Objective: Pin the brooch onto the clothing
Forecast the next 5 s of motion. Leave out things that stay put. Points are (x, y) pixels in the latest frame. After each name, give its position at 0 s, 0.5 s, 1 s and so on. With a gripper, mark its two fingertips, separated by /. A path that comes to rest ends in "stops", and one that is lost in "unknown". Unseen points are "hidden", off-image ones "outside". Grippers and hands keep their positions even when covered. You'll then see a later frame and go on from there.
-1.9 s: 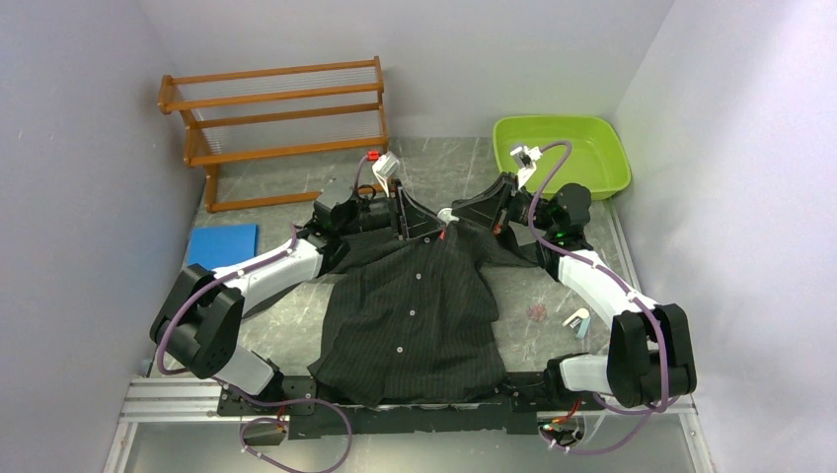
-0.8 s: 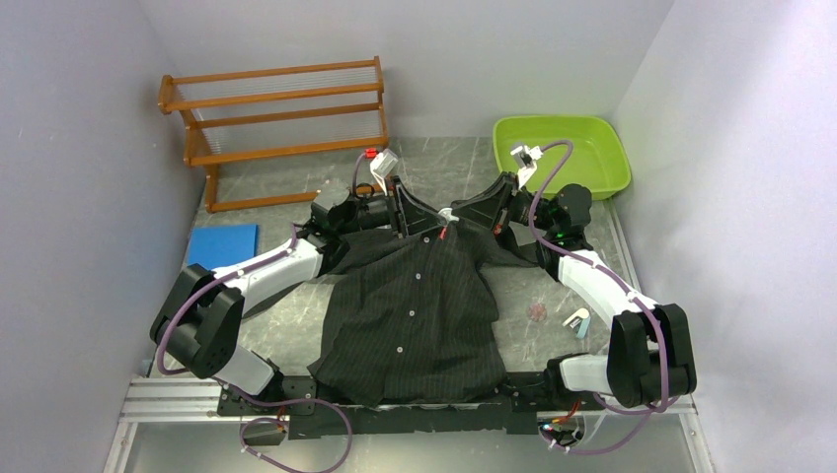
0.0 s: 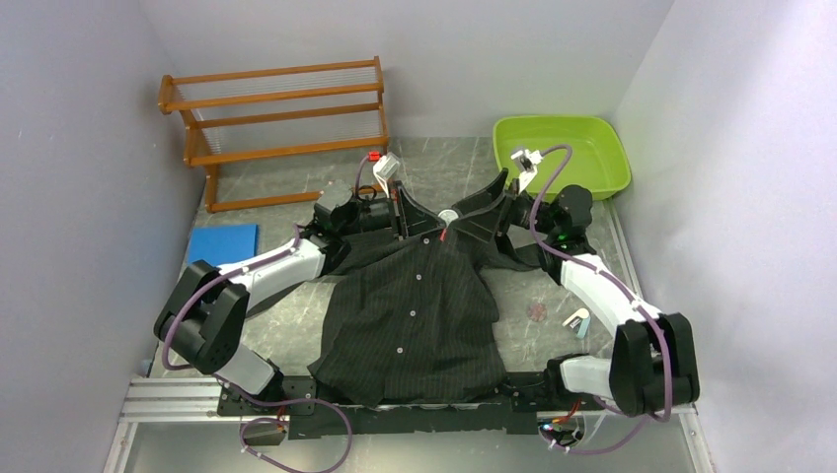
robot's left gripper: (445, 223)/(445, 223) (447, 226)/(447, 226) (447, 229)/(447, 229) (445, 230)/(445, 230) (444, 228)/(444, 228) (443, 230)/(443, 230) (444, 229)/(444, 229) (444, 234)/(444, 234) (438, 238)/(438, 238) (415, 232)/(438, 255) (420, 198)/(450, 228)
robot's right gripper: (452, 221)/(456, 203) (453, 230)/(456, 215) (451, 228)/(452, 224) (449, 228)/(450, 226) (448, 225)/(449, 224) (448, 226)/(449, 225) (449, 225)/(449, 224) (449, 220)/(454, 212) (457, 209)/(475, 196) (473, 218)/(498, 223) (480, 234)/(507, 246)

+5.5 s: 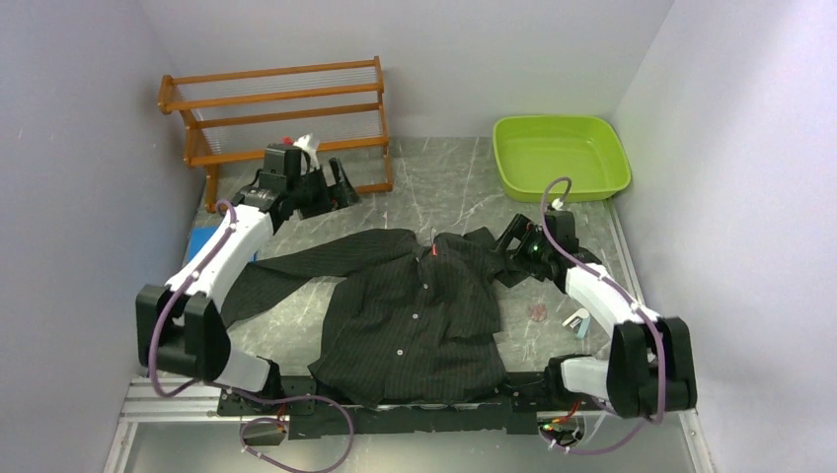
dark pinstriped shirt: (408, 315) (408, 315) (408, 313) (413, 307) (416, 304) (410, 302) (401, 299) (394, 295) (388, 289) stops
round blue brooch: (435, 242) (440, 239) (437, 236) (444, 229) (450, 228) (436, 227) (413, 224) (392, 221) (388, 223) stops
robot's left gripper: (332, 209)/(362, 200) (337, 247)/(363, 239) (334, 242)/(334, 242) (276, 230)/(276, 230) (323, 227)/(353, 222) (332, 239)/(353, 238) (304, 238)/(304, 238) (267, 217)/(267, 217) (255, 188)/(255, 188) (252, 187)/(252, 187) (266, 220)/(266, 220)
robot's right gripper: (491, 248)/(519, 265) (483, 252)/(506, 262) (495, 251)/(496, 251) (519, 221)/(520, 221) (508, 218)/(538, 232) (517, 232)/(545, 249) (511, 228)/(537, 244) (479, 231)/(506, 241) (469, 280)/(473, 281) (474, 271)/(501, 277) (435, 195)/(461, 195)

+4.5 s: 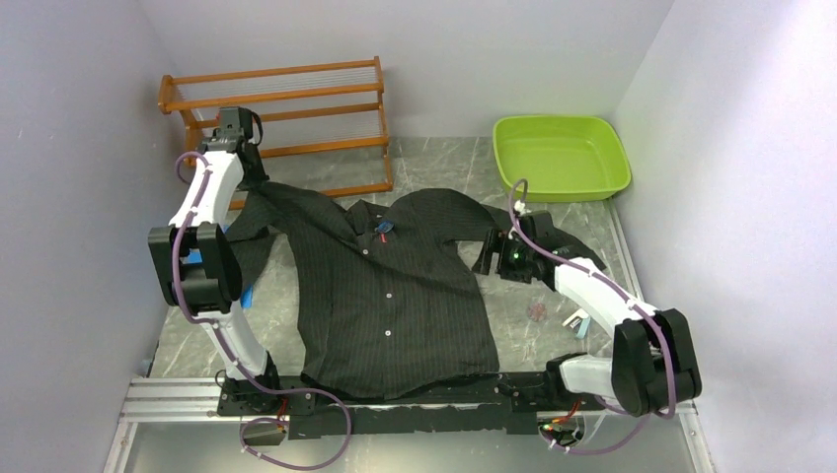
dark pinstriped shirt: (387, 286) (388, 287) (388, 287) (388, 275) (388, 268) (388, 265) (389, 266) (391, 269) (393, 280) stops
round blue brooch: (385, 229) (385, 229) (386, 225) (402, 210) (410, 203) (408, 203) (408, 203) (409, 206) (413, 223) stops
robot's left gripper: (252, 188)/(252, 188) (266, 220)/(266, 220) (270, 221)/(270, 221) (262, 190)/(262, 190) (243, 161)/(257, 155) (252, 207)/(285, 193) (315, 292)/(343, 282) (331, 319)/(333, 318) (332, 339)/(332, 339) (318, 332)/(349, 312) (344, 275)/(374, 264)
robot's right gripper: (474, 269)/(501, 274) (432, 195)/(457, 194) (432, 203)/(434, 203) (458, 182)/(459, 182) (460, 152)/(469, 153) (454, 200)/(481, 203) (461, 281)/(480, 282) (475, 304)/(476, 304) (483, 327)/(484, 327) (467, 301)/(497, 310) (499, 270)/(524, 286)

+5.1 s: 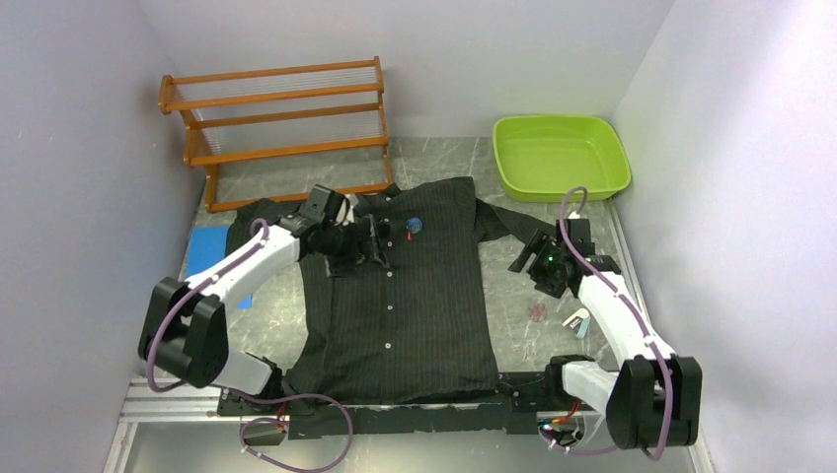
round pink brooch with white back: (536, 312) (536, 312) (533, 311) (527, 310) (525, 311) (526, 315) (524, 315) (507, 306) (462, 260) (407, 223) (383, 206)
robot's left gripper: (358, 275)/(387, 265) (433, 261)/(454, 259) (503, 299)/(514, 297) (511, 304)/(520, 302) (519, 305)/(523, 303) (519, 308)/(525, 307) (512, 310)/(521, 309) (519, 316)/(519, 316) (465, 258)/(465, 258) (384, 208)/(384, 208) (383, 205)/(383, 205)
robot's right gripper: (512, 268)/(537, 285) (545, 292)/(562, 314) (542, 294)/(553, 314) (532, 295)/(539, 309) (529, 295)/(536, 308) (529, 295)/(536, 309) (533, 303)/(540, 318) (525, 304)/(531, 318) (521, 249)/(535, 271) (437, 248)/(452, 258) (395, 219)/(398, 219)

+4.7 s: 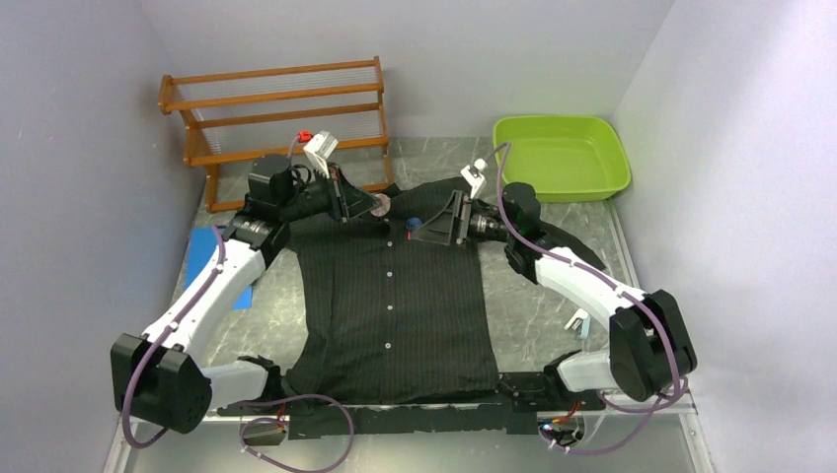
round pink brooch with white back: (381, 205) (386, 206) (391, 207) hidden hidden (411, 235) (406, 236) (398, 238) (382, 232) (367, 226) (372, 229)
robot's left gripper: (379, 201)/(379, 201) (385, 206)/(385, 206) (376, 206)/(390, 212) (356, 215)/(379, 213) (358, 217)/(378, 210) (387, 226)/(395, 218) (401, 238)/(404, 232) (404, 231)/(405, 230) (401, 236)/(401, 236) (371, 214)/(371, 214) (376, 222)/(376, 222)
robot's right gripper: (412, 234)/(421, 236) (382, 218)/(383, 218) (383, 220)/(384, 219) (425, 213)/(426, 212) (427, 216)/(427, 215) (416, 231)/(416, 230) (411, 229)/(411, 229) (405, 234)/(405, 234) (406, 238)/(407, 225) (410, 228)/(443, 195) (420, 239)/(436, 213)

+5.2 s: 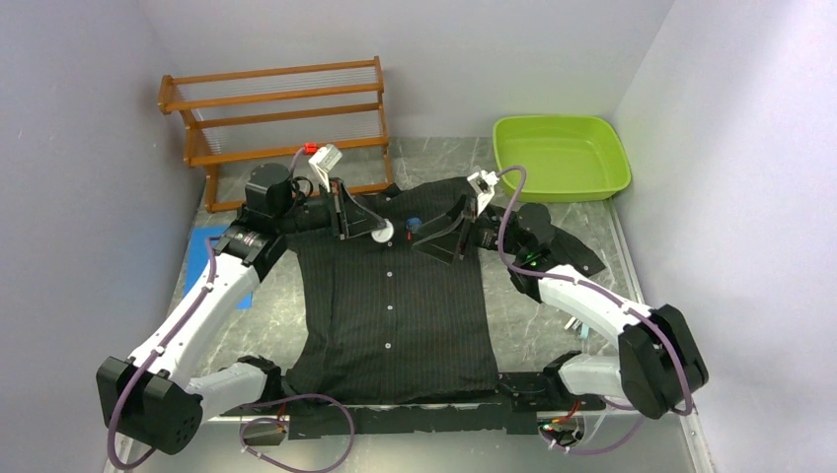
robot's left gripper: (385, 222)/(385, 222) (390, 227)/(390, 227) (390, 227)/(390, 227) (372, 218)/(381, 221) (380, 225)/(383, 229) (382, 229)/(384, 231) (382, 232)/(384, 234) (384, 237)/(384, 237) (376, 234)/(376, 234) stops
robot's right gripper: (412, 244)/(416, 229) (392, 230)/(392, 224) (386, 237)/(386, 237) (389, 237)/(389, 237) (391, 240)/(391, 239) (390, 239)/(390, 239) (389, 240)/(389, 240) (389, 245)/(390, 234) (393, 241)/(400, 219) (375, 237)/(379, 226) (376, 238)/(376, 237)

